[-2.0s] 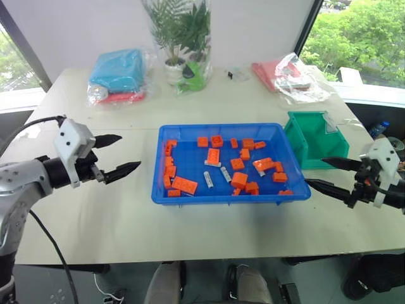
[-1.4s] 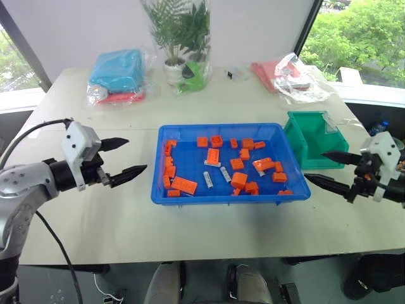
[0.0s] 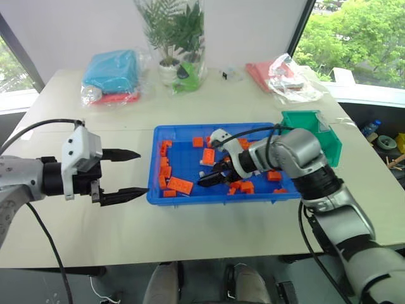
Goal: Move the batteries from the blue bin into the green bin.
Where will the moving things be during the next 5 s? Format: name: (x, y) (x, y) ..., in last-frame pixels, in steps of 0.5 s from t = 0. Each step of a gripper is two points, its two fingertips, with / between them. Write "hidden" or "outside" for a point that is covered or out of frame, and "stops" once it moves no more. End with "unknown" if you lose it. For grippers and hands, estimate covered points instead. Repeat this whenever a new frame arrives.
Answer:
white battery: (204, 179) (204, 179) (215, 172) (285, 130) (304, 142) hidden hidden (305, 149) stops
white battery: (208, 163) (208, 163) (205, 163) (204, 163) (201, 163) (203, 163) (201, 163) (199, 163) (192, 167) (187, 170) (185, 171)
white battery: hidden hidden hidden (217, 174) (215, 174) (217, 173) (215, 173) (213, 174) (206, 178) (209, 177) (211, 176)
long orange brick: (208, 156) (208, 156) (206, 156) (204, 155) (201, 155) (203, 155) (202, 155) (200, 156) (189, 151) stops
left gripper: (141, 156)/(149, 189) (142, 155)/(151, 189) (143, 148)/(152, 182) (154, 146)/(161, 181) (156, 146)/(164, 181) (154, 147)/(163, 182) (147, 146)/(159, 182) (146, 139)/(158, 175) (146, 135)/(157, 172) (144, 143)/(155, 177) (139, 153)/(150, 187)
right gripper: (211, 167)/(197, 184) (206, 170)/(196, 184) (216, 170)/(212, 174) (283, 129)/(282, 132) (266, 105)/(258, 121) (213, 127)/(220, 151) (206, 134)/(209, 158) (203, 140)/(205, 165) (223, 130)/(214, 170) (182, 136)/(179, 149) (191, 152)/(181, 167)

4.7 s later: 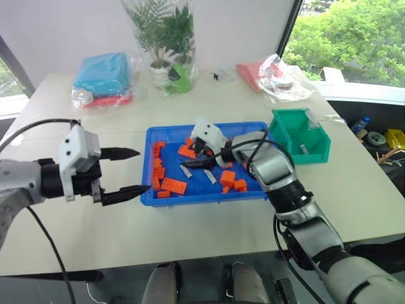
white battery: (185, 171) (185, 171) (184, 171) (185, 171) (221, 165) (262, 158) (301, 152) hidden hidden hidden (298, 151)
white battery: (210, 177) (212, 176) (214, 175) (215, 175) (216, 175) (216, 174) (217, 174) (219, 174) (216, 175) (212, 176) (211, 176)
left gripper: (140, 153)/(151, 186) (138, 153)/(150, 187) (136, 153)/(148, 187) (137, 149)/(149, 184) (144, 146)/(155, 181) (151, 145)/(161, 179) (157, 144)/(167, 178) (159, 144)/(170, 179) (159, 144)/(171, 178) (162, 143)/(174, 177) (165, 143)/(176, 178)
right gripper: (191, 146)/(181, 164) (192, 157)/(182, 169) (192, 167)/(182, 174) (189, 169)/(183, 174) (213, 153)/(205, 160) (240, 134)/(229, 144) (261, 121)/(246, 133) (229, 160)/(214, 171) (218, 171)/(209, 178) (231, 150)/(227, 154) (241, 136)/(237, 141)

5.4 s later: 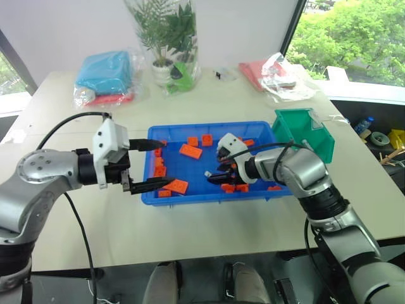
white battery: (213, 177) (213, 175) hidden (305, 139) hidden hidden hidden hidden hidden hidden hidden
white battery: hidden hidden (249, 167) (245, 166) (246, 166) (245, 166) (243, 167) (237, 171) (238, 171) (239, 171) (241, 170)
long orange brick: hidden hidden (252, 162) (248, 160) (249, 160) (249, 159) (245, 157) (237, 158) stops
small orange brick: hidden hidden (234, 152) (229, 151) (231, 152) (231, 152) (223, 154) (202, 161) (204, 161) stops
narrow orange brick: hidden hidden (223, 142) (219, 141) (220, 141) (220, 141) (217, 143) (210, 148) (211, 148) stops
right gripper: (216, 168)/(207, 180) (221, 160)/(216, 164) (264, 114)/(262, 116) (298, 122)/(296, 130) (267, 132)/(266, 160) (256, 145)/(254, 167) (240, 148)/(240, 158) (225, 143)/(224, 155) (243, 155)/(237, 171) (246, 167)/(236, 178) (248, 158)/(244, 163)

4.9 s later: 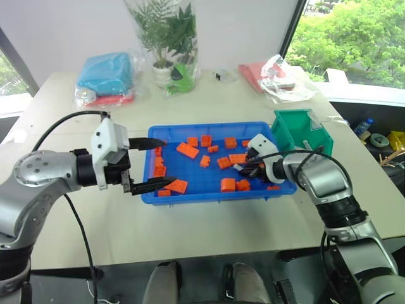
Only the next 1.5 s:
white battery: (241, 170) hidden (300, 136) (293, 135)
left gripper: (166, 144)/(177, 179) (165, 143)/(177, 177) (163, 139)/(173, 172) (149, 139)/(159, 169)
right gripper: (243, 167)/(239, 173) (267, 123)/(265, 125) (306, 130)/(302, 136) (320, 134)/(308, 152)

